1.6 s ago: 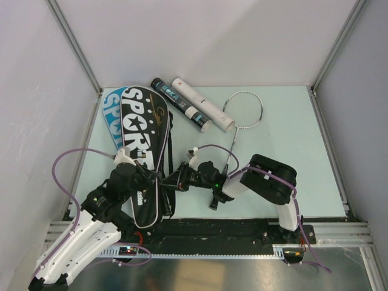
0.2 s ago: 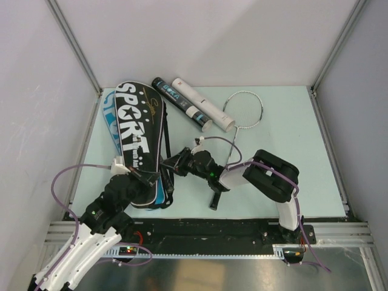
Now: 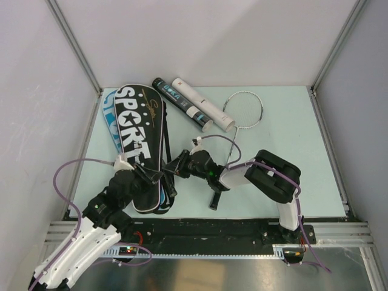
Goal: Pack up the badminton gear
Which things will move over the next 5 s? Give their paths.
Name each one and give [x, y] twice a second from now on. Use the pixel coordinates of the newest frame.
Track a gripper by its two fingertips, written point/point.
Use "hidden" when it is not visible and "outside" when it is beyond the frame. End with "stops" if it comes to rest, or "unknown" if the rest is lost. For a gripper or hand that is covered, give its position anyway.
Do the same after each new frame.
black racket bag: [144, 144] [143, 145] [143, 147] [143, 147] [143, 147] [150, 151] [155, 152] [162, 156] [171, 164] [172, 167] [172, 169]
second white badminton racket: hidden hidden hidden hidden hidden hidden hidden [163, 153] [168, 161] [167, 163] [168, 164]
robot's left gripper: [158, 176]/[161, 172] [148, 142]/[160, 140] [155, 137]/[167, 138] [153, 139]/[163, 141] [156, 139]/[156, 139] [151, 118]/[151, 118] [155, 143]/[155, 143] [156, 145]/[156, 145] [157, 149]/[157, 149] [159, 153]/[159, 153] [160, 157]/[160, 157]
robot's right gripper: [164, 167]/[166, 169] [163, 178]/[166, 179] [163, 177]/[166, 178] [165, 177]/[168, 178] [168, 178]/[171, 179] [170, 173]/[174, 173] [185, 174]/[188, 172] [180, 190]/[185, 187] [194, 177]/[204, 173] [231, 161]/[239, 164] [229, 172]/[240, 179]

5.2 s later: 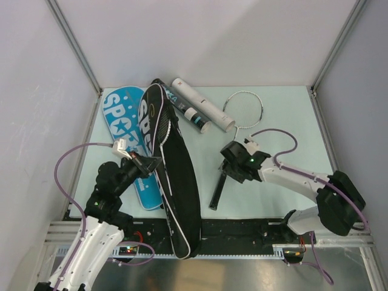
black racket bag: [172, 170] [173, 171] [174, 174] [174, 176] [174, 176] [174, 176] [174, 174] [173, 173] [170, 168] [167, 164] [160, 154]
white badminton racket: [233, 142] [233, 142] [238, 141] [245, 140] [249, 141] [252, 142] [245, 145] [238, 147] [230, 146] [222, 145] [206, 157]
second white badminton racket: [168, 164] [169, 166] [169, 168] [170, 170] [170, 170] [170, 170] [169, 169] [168, 167] [165, 164] [162, 160] [159, 152]
robot's left gripper: [160, 157]/[160, 157] [162, 160]/[162, 160] [162, 160]/[162, 160] [162, 160]/[162, 160] [162, 160]/[162, 160] [162, 160]/[162, 160] [161, 158]/[161, 158] [159, 156]/[159, 156] [157, 155]/[157, 155] [154, 150]/[154, 150] [148, 142]/[148, 142]
robot's right gripper: [222, 169]/[233, 176] [223, 173]/[233, 177] [232, 172]/[235, 174] [239, 170]/[244, 173] [241, 173]/[249, 176] [245, 175]/[250, 176] [255, 169]/[260, 170] [251, 173]/[255, 174] [253, 171]/[257, 172] [252, 175]/[255, 175] [246, 188]/[246, 189]

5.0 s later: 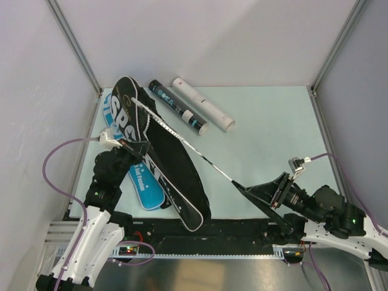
black racket bag: [159, 153] [151, 142] [153, 138] [161, 146] [169, 153] [168, 156] [166, 158] [162, 159] stops
white badminton racket: [205, 159] [199, 162] [193, 161] [189, 155] [188, 151] [194, 161] [196, 171] [192, 183] [191, 189] [192, 191] [192, 192]
second white badminton racket: [158, 151] [155, 141] [156, 141] [162, 145] [168, 150] [167, 156] [166, 159] stops
robot's left gripper: [148, 141]/[148, 141] [141, 132]/[141, 132] [140, 131]/[140, 131] [147, 135]/[147, 135] [151, 138]/[151, 138] [152, 144]/[152, 144] [153, 149]/[153, 149] stops
robot's right gripper: [245, 189]/[246, 190] [241, 193]/[240, 195] [235, 191]/[234, 194] [231, 179]/[230, 182] [228, 179]/[229, 181] [231, 179]/[232, 182] [222, 177]/[222, 177] [215, 174]/[219, 174] [223, 219]/[229, 215] [221, 234]/[228, 229] [220, 236]/[224, 233]

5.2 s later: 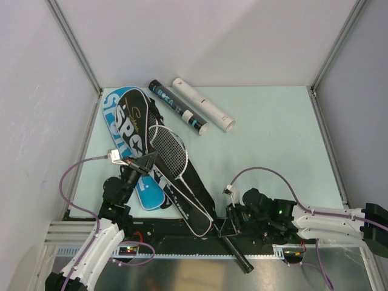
black racket bag: [161, 159] [168, 163] [169, 165] [172, 164] [168, 160] [172, 167] [176, 172] [176, 172] [176, 172] [186, 170] [191, 172]
white badminton racket: [192, 192] [193, 175] [187, 183] [182, 174] [175, 165] [179, 172] [181, 178] [181, 178] [181, 178] hidden hidden
second white badminton racket: [167, 159] [170, 163] [171, 165] [173, 163] [169, 160] [173, 166] [175, 171] [175, 171] [175, 171] hidden hidden
robot's left gripper: [155, 151]/[155, 151] [159, 153]/[159, 153] [160, 154]/[160, 154] [163, 156]/[163, 156] [159, 152]/[159, 152] [162, 155]/[162, 155] [165, 160]/[165, 160] [165, 160]/[165, 160] [165, 160]/[165, 160] [151, 150]/[157, 147] [124, 127]/[135, 115]
robot's right gripper: [220, 235]/[221, 233] [218, 221]/[219, 220] [209, 218]/[211, 217] [191, 197]/[193, 196] [181, 195]/[183, 194] [180, 190]/[189, 187] [194, 163]/[207, 157] [189, 170]/[200, 165] [190, 178]/[193, 176] [194, 174]/[194, 174] [202, 158]/[203, 158]

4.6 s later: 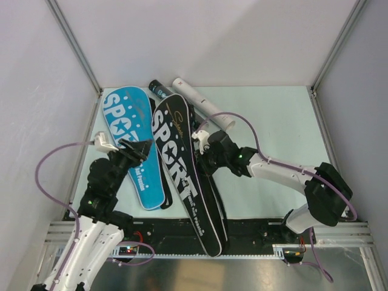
black racket bag: [189, 170] [192, 173] [194, 176] [193, 178] [193, 178] [194, 181] [194, 184] stops
robot's left gripper: [142, 144]/[151, 139] [120, 123]/[130, 110] [116, 135]/[126, 122] [128, 139]/[134, 129] [134, 131]/[134, 131] [130, 133]/[130, 133] [131, 133]/[131, 133] [129, 132]/[129, 132] stops
robot's right gripper: [196, 170]/[196, 170] [204, 159]/[204, 159] [201, 165]/[201, 165] [200, 166]/[200, 166] [202, 164]/[202, 164] [202, 157]/[207, 151] [207, 149]/[214, 146] [199, 166]/[201, 165] [208, 144]/[208, 144] [182, 175]/[182, 175] [174, 204]/[175, 204]

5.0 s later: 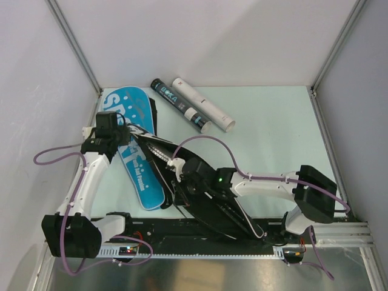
black racket bag: [195, 185] [194, 187] [193, 188] [193, 191] [190, 189] [190, 189] [190, 189] [194, 193] [203, 204] [207, 210] [208, 212]
white badminton racket: [195, 180] [195, 182] [195, 184] [194, 186] [193, 185] [193, 184] [193, 184] [196, 188] [204, 198] [207, 203] [208, 205]
second white badminton racket: [192, 181] [192, 183] [192, 184] [191, 186] [190, 185] [190, 185] [190, 185] [193, 189] [201, 199] [204, 204] [205, 205]
robot's left gripper: [130, 130]/[130, 130] [129, 134]/[129, 134] [128, 135]/[128, 135] [126, 139]/[126, 139] [127, 139]/[127, 139] [128, 137]/[128, 137] [128, 137]/[128, 137] [128, 137]/[128, 137] [135, 139]/[135, 139] [138, 149]/[138, 149] [137, 150]/[137, 150]
robot's right gripper: [174, 204]/[175, 204] [173, 165]/[179, 160] [159, 141]/[165, 135] [145, 142]/[150, 133] [134, 142]/[138, 133] [133, 139]/[139, 132] [132, 144]/[137, 138] [135, 142]/[135, 142] [143, 146]/[143, 146] [146, 154]/[146, 154] [146, 155]/[146, 155]

